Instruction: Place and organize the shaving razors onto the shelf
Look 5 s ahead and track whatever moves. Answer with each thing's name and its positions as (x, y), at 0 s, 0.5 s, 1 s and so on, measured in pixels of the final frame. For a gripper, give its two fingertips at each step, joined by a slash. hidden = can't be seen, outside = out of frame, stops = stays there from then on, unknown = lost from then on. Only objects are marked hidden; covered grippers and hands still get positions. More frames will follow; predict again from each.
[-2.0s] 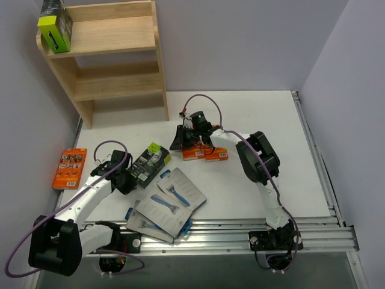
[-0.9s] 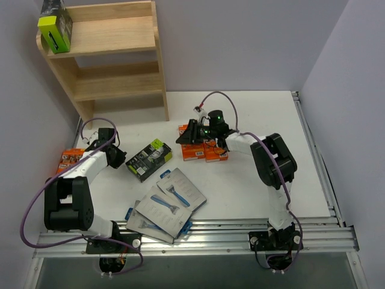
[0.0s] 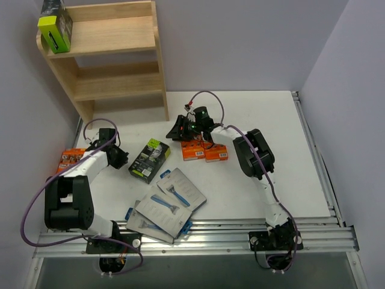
black and green razor box: (149, 160) (149, 160) (144, 168) (140, 172) (140, 169) (144, 160) (161, 144) (163, 146) (166, 141) (172, 147) (174, 149)
robot's left gripper: (126, 162)/(126, 162) (129, 155)/(129, 155) (139, 151)/(139, 151) (143, 150)/(143, 150) (138, 143)/(138, 143) (128, 134)/(128, 134) (122, 110)/(126, 108) (127, 110)/(138, 110) (141, 101)/(150, 105) (160, 110)/(167, 119) (164, 125)/(168, 136)
robot's right gripper: (166, 137)/(172, 139) (162, 140)/(169, 142) (160, 144)/(166, 147) (159, 158)/(159, 159) (157, 151)/(157, 151) (156, 140)/(158, 140) (156, 130)/(157, 129) (157, 143)/(158, 143) (163, 137)/(164, 136) (171, 131)/(172, 130) (172, 136)/(173, 135)

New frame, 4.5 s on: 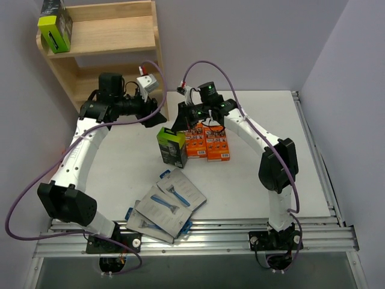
black and green razor box: (173, 148) (174, 149) (175, 149) (175, 149) (175, 150) (177, 152) (177, 151) (177, 151) (180, 152) stops
robot's left gripper: (160, 110)/(167, 120) (164, 125)/(168, 136) (175, 140)/(176, 152) (175, 139)/(176, 149) (171, 136)/(172, 147) (170, 132)/(172, 146) (177, 129)/(179, 148) (182, 132)/(182, 152) (180, 136)/(180, 156) (180, 141)/(180, 150) (182, 141)/(182, 147)
robot's right gripper: (171, 131)/(172, 130) (172, 136)/(173, 135) (174, 136)/(174, 135) (175, 137)/(175, 136) (175, 139)/(175, 139) (175, 141)/(176, 140) (176, 142)/(176, 141) (177, 141)/(178, 141) (179, 142)/(179, 141) (181, 139)/(181, 139) (184, 131)/(189, 124)

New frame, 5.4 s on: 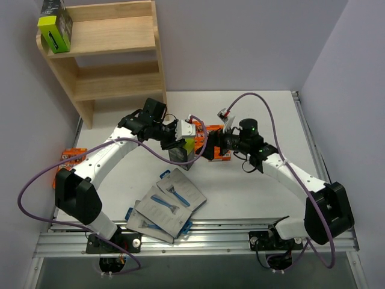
black and green razor box: (181, 151) (181, 151) (180, 149) (179, 149) (177, 150) (181, 154) (182, 162) (186, 166) (187, 166) (163, 139) (133, 97)
robot's left gripper: (182, 142)/(182, 147) (181, 141)/(181, 147) (180, 141)/(180, 146) (178, 131)/(180, 146) (165, 103)/(174, 125) (159, 120)/(168, 143) (173, 140)/(179, 162) (180, 152)/(182, 167) (182, 153)/(185, 167) (154, 139)/(161, 151) (113, 87)/(130, 96)
robot's right gripper: (196, 151)/(208, 143) (186, 153)/(200, 141) (178, 155)/(190, 142) (178, 151)/(185, 143) (177, 146)/(182, 139) (180, 150)/(183, 141) (182, 161)/(182, 149) (185, 166)/(185, 154) (188, 165)/(189, 153) (189, 156)/(195, 140) (195, 148)/(204, 133)

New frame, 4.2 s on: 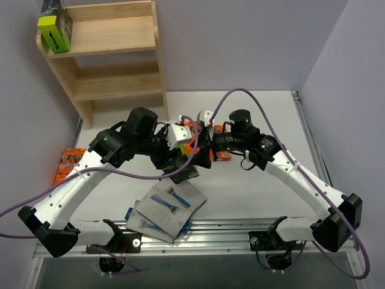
black and green razor box: (179, 161) (149, 119) (119, 78) (90, 36) (89, 33) (88, 16) (95, 15) (96, 19) (95, 24) (94, 25) (85, 24)
robot's left gripper: (172, 148)/(176, 162) (141, 130)/(151, 141) (88, 58)/(109, 66) (76, 27)/(97, 28) (79, 21)/(98, 21) outside outside outside (81, 23)/(97, 23) (86, 37)/(102, 35) (81, 38)/(96, 36)
robot's right gripper: (187, 161)/(190, 146) (193, 152)/(200, 136) (195, 145)/(205, 131) (193, 147)/(202, 134) (192, 150)/(200, 137) (190, 151)/(197, 139) (189, 151)/(195, 138) (186, 156)/(192, 144) (187, 160)/(193, 148) stops

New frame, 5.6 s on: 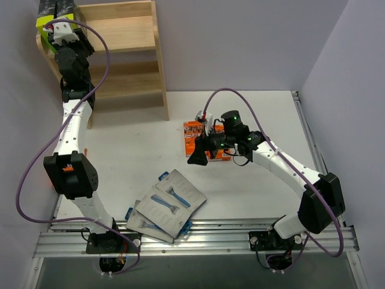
black and green razor box: (53, 25) (51, 25) (50, 25) (49, 25) (49, 25) (49, 25) (49, 25) (49, 25) (47, 25) stops
robot's left gripper: (65, 36)/(80, 32) (63, 35)/(77, 31) (60, 43)/(80, 37) (60, 49)/(82, 42) (48, 58)/(72, 50) (80, 46)/(106, 46) (109, 23)/(132, 23) (106, 29)/(128, 27) (89, 26)/(111, 21) (80, 24)/(102, 19) (82, 22)/(104, 17)

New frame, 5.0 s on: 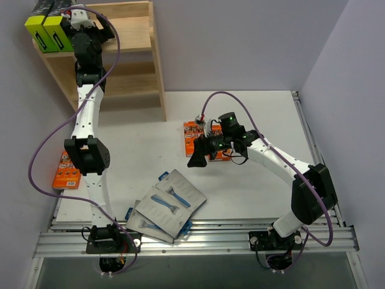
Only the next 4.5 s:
orange razor box: (70, 169) (70, 169) (70, 169) (70, 169) (70, 169) (70, 169) (69, 168) (69, 168) (80, 165) (100, 161)
robot's left gripper: (82, 22)/(104, 18) (88, 24)/(110, 20) (98, 37)/(120, 34) (102, 109)/(124, 107) (77, 152)/(98, 142) (64, 171)/(82, 157) (70, 174)/(86, 162) (73, 173)/(88, 160) (84, 167)/(100, 157) (106, 160)/(123, 157)
robot's right gripper: (188, 165)/(195, 155) (189, 163)/(197, 153) (192, 157)/(203, 147) (195, 152)/(210, 147) (189, 168)/(203, 163) (186, 177)/(198, 171) (186, 186)/(196, 180) (185, 185)/(195, 180) (186, 185)/(197, 180) (188, 183)/(198, 177)

